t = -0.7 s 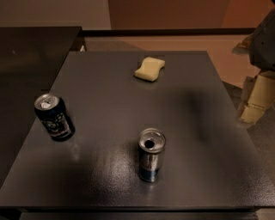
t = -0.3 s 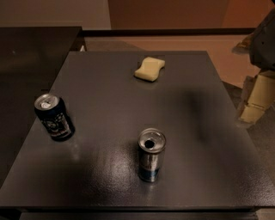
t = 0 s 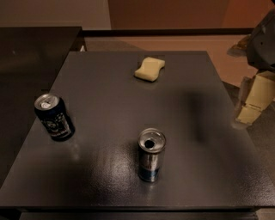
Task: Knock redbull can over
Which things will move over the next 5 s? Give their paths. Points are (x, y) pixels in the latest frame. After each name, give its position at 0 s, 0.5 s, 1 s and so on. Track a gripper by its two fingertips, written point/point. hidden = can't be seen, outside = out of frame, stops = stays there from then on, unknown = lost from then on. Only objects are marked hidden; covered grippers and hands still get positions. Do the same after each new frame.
slim silver and blue Red Bull can: (151, 156) (151, 156) (151, 156) (151, 156) (151, 156) (151, 156) (151, 156) (152, 148) (162, 129) (176, 109) (186, 98)
robot gripper with tan fingers: (228, 53)/(237, 126) (207, 66)/(221, 143) (188, 79)/(205, 159) (170, 92)/(189, 176) (152, 104)/(174, 192) (145, 111)/(165, 194) (138, 130)/(147, 172) (139, 126)/(146, 160) (149, 108)/(156, 140) (160, 90)/(170, 121) (168, 84)/(181, 112)

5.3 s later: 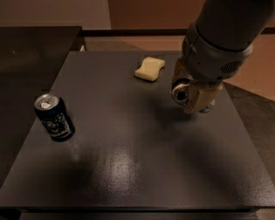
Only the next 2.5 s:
slim silver and blue Red Bull can: (193, 96) (193, 101) (190, 110) (183, 117) (180, 119) (183, 127)
robot gripper with tan fingers: (174, 85)/(187, 113) (174, 91)/(188, 118) (171, 100)/(184, 125) (167, 109)/(178, 133) (165, 112)/(174, 136) (156, 100)/(189, 149)

